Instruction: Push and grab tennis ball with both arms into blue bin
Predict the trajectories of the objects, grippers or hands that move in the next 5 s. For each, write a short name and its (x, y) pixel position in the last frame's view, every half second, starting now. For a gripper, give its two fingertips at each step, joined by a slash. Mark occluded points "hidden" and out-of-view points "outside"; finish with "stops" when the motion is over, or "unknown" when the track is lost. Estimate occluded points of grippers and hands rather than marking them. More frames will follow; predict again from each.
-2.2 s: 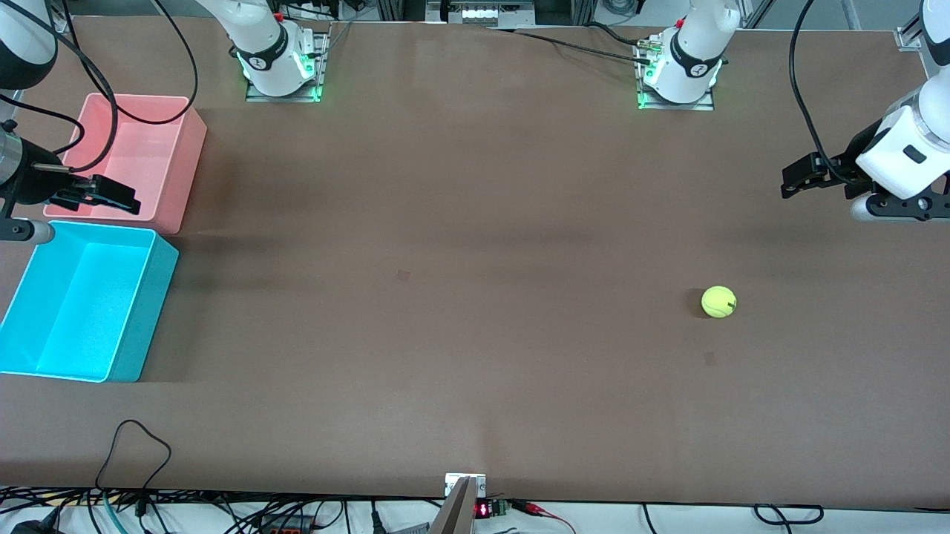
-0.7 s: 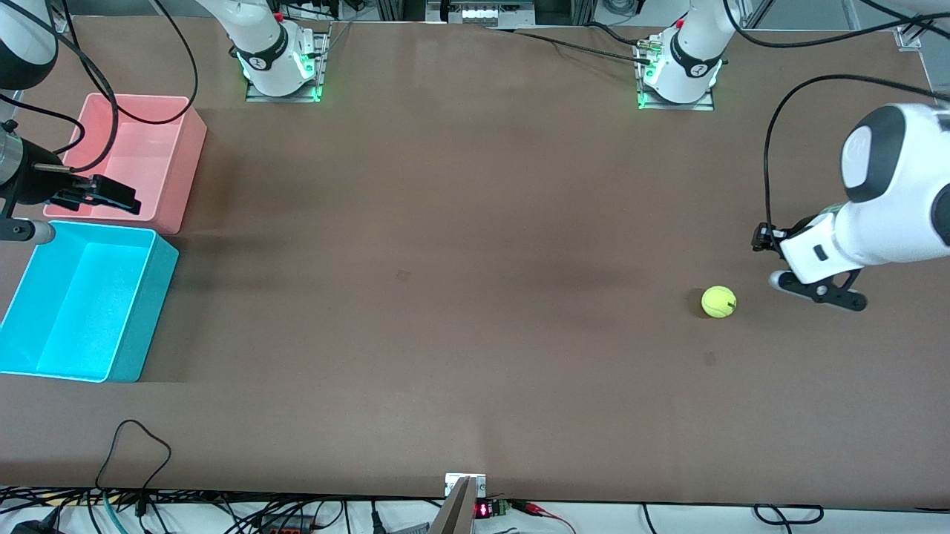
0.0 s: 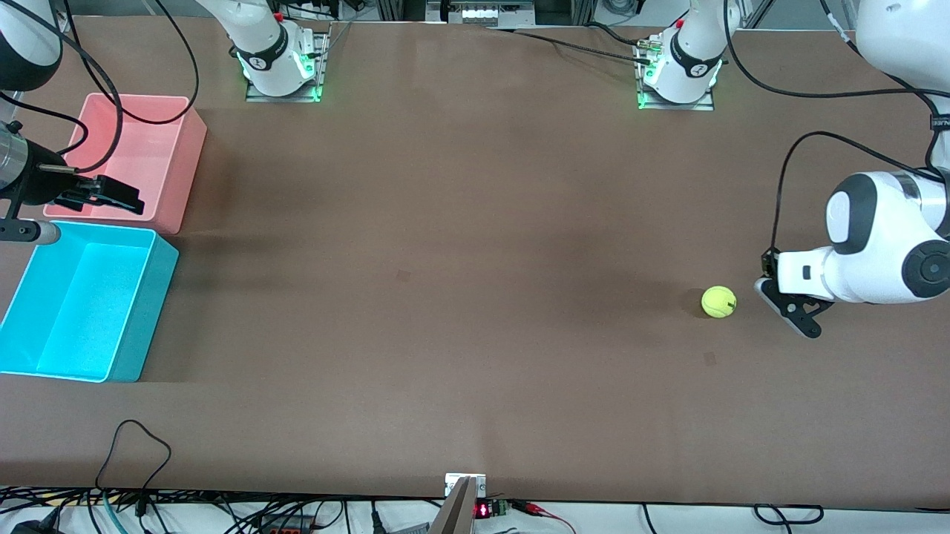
yellow tennis ball: (718, 301) (718, 301) (718, 301) (718, 301) (718, 301) (637, 306) (526, 313) (429, 314) (337, 314) (275, 309) (236, 304)
robot's left gripper: (765, 277)/(766, 277) (773, 296)/(773, 296) (783, 308)/(784, 308) (779, 303)/(779, 303) (772, 302)/(772, 302) (658, 294)/(658, 295) (673, 298)/(673, 298) (714, 322)/(714, 323) (734, 316)/(738, 320) (728, 285)/(766, 296) (795, 268)/(855, 276)
robot's right gripper: (84, 206)/(139, 208) (86, 206)/(140, 209) (86, 206)/(140, 209) (83, 207)/(137, 211) (86, 208)/(140, 211) (91, 208)/(145, 210) (120, 208)/(173, 208) (172, 231)/(221, 227) (210, 261)/(253, 258) (228, 276)/(267, 272) (217, 298)/(256, 291)

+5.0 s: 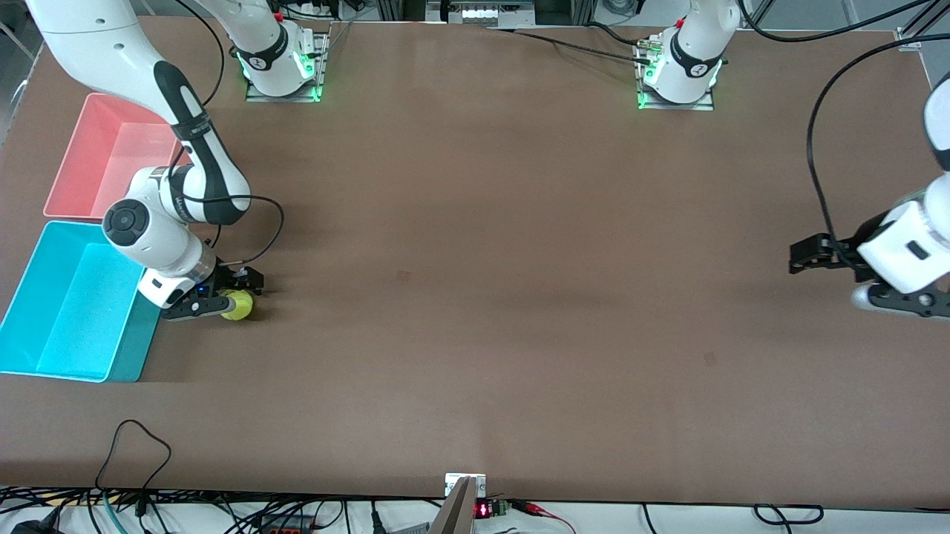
yellow tennis ball: (236, 304) (235, 306) (234, 308) (233, 309) (232, 309) (232, 309) (187, 297) (135, 284) (92, 265) (104, 258) (115, 259)
robot's left gripper: (795, 268)/(855, 276) (813, 276)/(876, 276) (817, 240)/(878, 236) (806, 227)/(865, 223) (794, 228)/(853, 225) (795, 228)/(853, 225) (803, 230)/(860, 225) (807, 230)/(867, 227) (805, 220)/(864, 216) stops
robot's right gripper: (217, 298)/(256, 291) (214, 302)/(253, 295) (215, 310)/(254, 302) (217, 312)/(256, 304) (215, 311)/(252, 304) (218, 312)/(250, 306) (220, 316)/(246, 311) (167, 300)/(195, 295) (86, 266)/(115, 263) (105, 259)/(131, 256) (117, 260)/(141, 257)

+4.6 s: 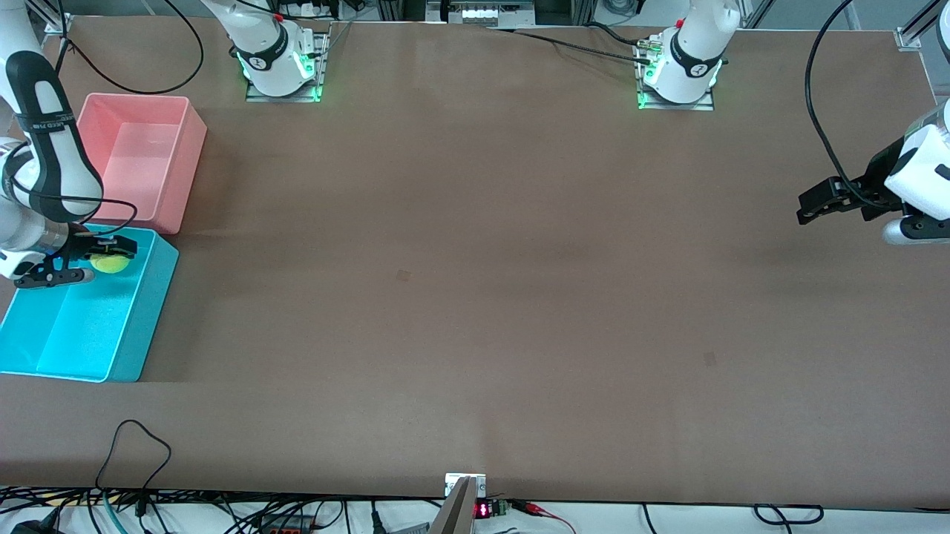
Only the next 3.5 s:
robot's right gripper: (109, 258)/(134, 255) (116, 260)/(141, 257) (103, 262)/(140, 257) (64, 276)/(108, 271) (43, 256)/(93, 248) (64, 228)/(120, 224) (68, 202)/(129, 199) (67, 201)/(127, 199)

